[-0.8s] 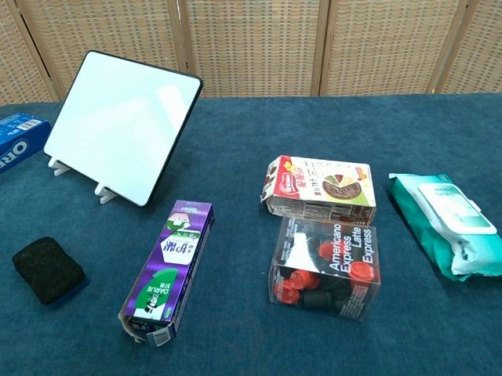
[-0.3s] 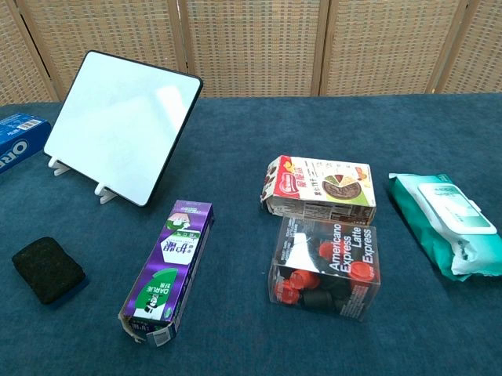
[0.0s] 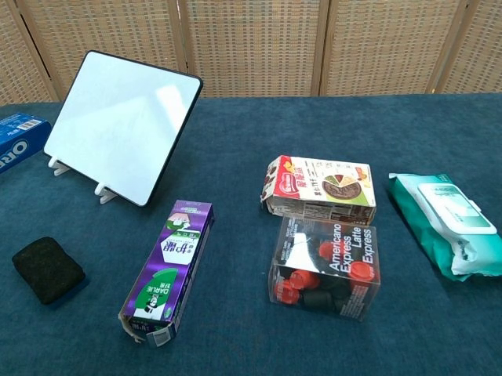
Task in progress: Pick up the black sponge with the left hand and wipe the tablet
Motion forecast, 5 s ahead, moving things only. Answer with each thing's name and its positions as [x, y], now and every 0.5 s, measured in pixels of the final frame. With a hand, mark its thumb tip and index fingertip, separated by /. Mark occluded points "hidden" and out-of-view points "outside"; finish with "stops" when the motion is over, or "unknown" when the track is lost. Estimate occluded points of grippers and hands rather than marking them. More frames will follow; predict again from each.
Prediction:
black and blue sponge: [50, 272] [50, 272] [50, 272] [50, 272] [50, 272] [50, 272] [53, 271] [57, 270] [59, 269] [59, 256] [60, 202]
left robot hand: outside outside outside [0, 259]/[32, 200] [6, 263]/[47, 206] [17, 277]/[59, 221] [30, 285]/[70, 231] [40, 287]/[79, 236] [44, 287]/[72, 249] [46, 273]/[71, 237] [51, 219]/[67, 183]

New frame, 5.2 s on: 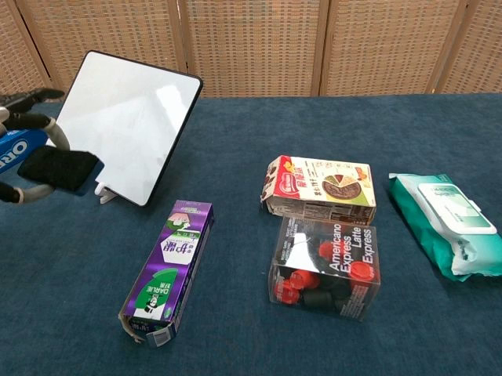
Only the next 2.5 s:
black and blue sponge: [61, 170] [84, 108] [106, 109] [119, 112] [121, 116] [122, 118]
left robot hand: [53, 187]/[65, 150] [81, 125]/[85, 89] [102, 124]/[109, 92] [115, 126]/[122, 96] [118, 131]/[123, 99] [119, 134]/[128, 84]

